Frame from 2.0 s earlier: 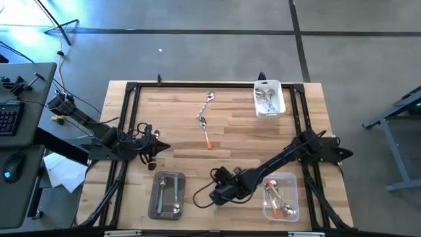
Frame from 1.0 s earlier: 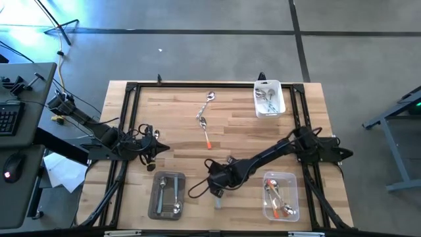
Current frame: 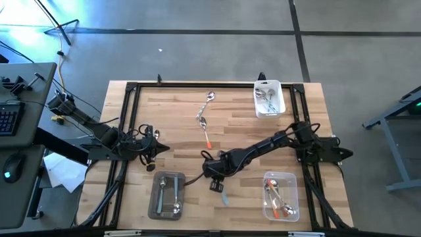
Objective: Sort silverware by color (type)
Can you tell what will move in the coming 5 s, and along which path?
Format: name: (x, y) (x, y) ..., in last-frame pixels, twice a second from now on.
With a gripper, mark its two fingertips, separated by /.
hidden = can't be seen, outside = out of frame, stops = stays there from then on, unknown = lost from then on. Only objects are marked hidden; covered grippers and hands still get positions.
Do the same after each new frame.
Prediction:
spoon with blue-grey handle: (221, 190) (217, 187) (213, 185) (212, 185) hidden hidden (179, 206) (176, 199) stops
robot's right gripper: (213, 176)/(214, 175) (211, 173)/(211, 173) (201, 174)/(201, 174) (208, 185)/(210, 180) (210, 182)/(211, 181) (201, 183)/(201, 183) (174, 199)/(174, 198) (167, 195)/(167, 195) (167, 191)/(165, 189) (178, 168)/(178, 167) (212, 143)/(212, 143)

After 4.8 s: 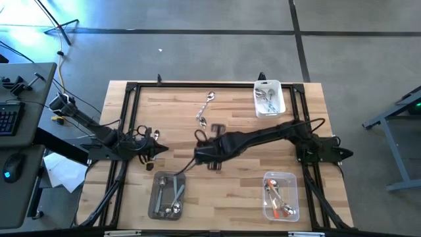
spoon with orange handle: (205, 132) (205, 132) (205, 132) (205, 132) (205, 132) (209, 136) (232, 165) (257, 196) hidden hidden (273, 200)
robot's right gripper: (210, 145)/(210, 145) (202, 144)/(202, 144) (206, 136)/(206, 136) (204, 129)/(210, 125) (203, 131)/(207, 128) (203, 135)/(203, 135) (220, 154)/(220, 154) (263, 193)/(263, 193) (277, 190)/(277, 190) (275, 188)/(276, 188) (263, 175)/(268, 172)

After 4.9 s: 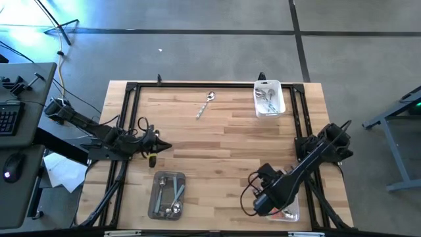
spoon with white patterned handle: (205, 105) (205, 105) (205, 105) (205, 105) (205, 105) (208, 105) (212, 107) (213, 107) (213, 106) (216, 107) (225, 109)
robot's right gripper: (270, 181)/(275, 178) (227, 140)/(227, 139) (207, 110)/(207, 110) (200, 105)/(200, 105) (197, 105)/(197, 105) (203, 109)/(203, 109) (213, 114)/(213, 114) (211, 102)/(211, 102) (211, 104)/(216, 101) (215, 105)/(218, 103) (225, 106)/(225, 106)

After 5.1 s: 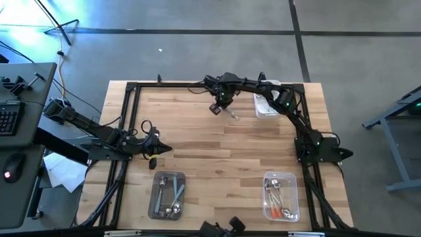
spoon with white patterned handle: (227, 110) (245, 99) (263, 88) (265, 92) (267, 96) (267, 98) (267, 100) stops
robot's left gripper: (172, 149)/(172, 149) (172, 149)/(172, 149) (172, 152)/(172, 152) (172, 152)/(172, 152) (172, 148)/(172, 148) (172, 144)/(172, 144) (172, 144)/(172, 144) (172, 142)/(172, 142) (169, 149)/(169, 149) (164, 149)/(164, 150) (155, 150)/(155, 151)
robot's right gripper: (224, 108)/(224, 108) (232, 101)/(232, 101) (257, 87)/(257, 87) (266, 94)/(266, 94) (265, 93)/(265, 93) (265, 93)/(265, 93) (265, 98)/(265, 98) (268, 99)/(271, 98) (248, 97)/(248, 97) (230, 124)/(230, 124) (209, 169)/(209, 169)

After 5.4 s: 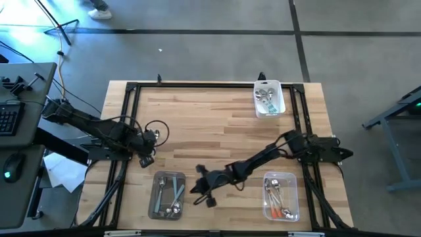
spoon with blue-grey handle: (155, 144) (155, 144) (155, 144) (155, 144) (155, 144) (156, 144) (158, 145) (160, 145) (157, 157) (155, 171) hidden
robot's left gripper: (150, 151)/(150, 151) (149, 149)/(149, 150) (150, 148)/(150, 148) (154, 135)/(156, 138) (151, 137)/(156, 140) (155, 141)/(159, 144) (155, 143)/(155, 143) (162, 142)/(162, 142) (164, 147)/(164, 147) (160, 167)/(160, 167) (162, 195)/(162, 195)
robot's right gripper: (191, 193)/(191, 193) (181, 195)/(181, 195) (182, 192)/(182, 192) (200, 169)/(200, 169) (208, 142)/(208, 142) (210, 138)/(210, 138) stops

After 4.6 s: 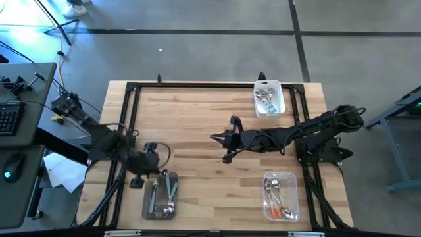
spoon with blue-grey handle: (154, 174) hidden (162, 198) stops
robot's left gripper: (159, 171)/(159, 171) (162, 198)/(162, 198) (164, 197)/(164, 197) (165, 194)/(163, 195) (167, 187)/(167, 187) (180, 165)/(180, 165) (182, 144)/(182, 144) (181, 127)/(181, 127) (178, 122)/(178, 122) (172, 127)/(172, 127) (167, 123)/(167, 123)
robot's right gripper: (211, 136)/(211, 136) (211, 136)/(211, 136) (211, 135)/(211, 135) (211, 135)/(211, 135) (217, 136)/(217, 136) (214, 127)/(214, 127) (217, 120)/(217, 120) (244, 116)/(244, 116) (259, 119)/(259, 119) (263, 121)/(263, 121) (265, 123)/(265, 123)

